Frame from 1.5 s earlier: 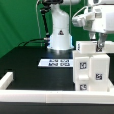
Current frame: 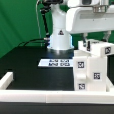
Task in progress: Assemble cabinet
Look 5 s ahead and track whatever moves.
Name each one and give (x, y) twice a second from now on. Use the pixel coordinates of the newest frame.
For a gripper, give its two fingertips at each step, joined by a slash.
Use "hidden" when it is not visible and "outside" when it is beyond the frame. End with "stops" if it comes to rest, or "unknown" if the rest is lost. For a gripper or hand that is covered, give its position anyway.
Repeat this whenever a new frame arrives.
white cabinet body with doors: (90, 72) (91, 71) (93, 71) (94, 70) (94, 70) (94, 70) (93, 71) stops
gripper: (89, 46)/(102, 45) (87, 46)/(104, 45) (87, 45)/(104, 45) (91, 44)/(105, 44) (95, 44)/(103, 45) (96, 43)/(101, 45) (96, 43)/(101, 45) (96, 36)/(105, 36) (91, 38)/(110, 37) (88, 40)/(113, 36) (88, 41)/(110, 37)

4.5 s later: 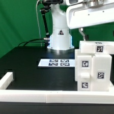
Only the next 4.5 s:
white cabinet top: (99, 47) (99, 47) (99, 47) (99, 47) (99, 47) (99, 47) (98, 47) (98, 47) (98, 47) (96, 48)
white cabinet body with doors: (93, 71) (93, 71) (93, 71) (93, 71) (93, 71) (93, 71) (92, 71) (92, 71) (92, 71) (90, 70)
gripper: (88, 40)/(113, 36) (88, 41)/(110, 37) (92, 43)/(105, 38) (98, 45)/(102, 40) (102, 48)/(98, 43) (100, 48)/(98, 45) (96, 48)/(100, 44) (93, 48)/(103, 45) (90, 47)/(105, 45) (88, 47)/(105, 46)

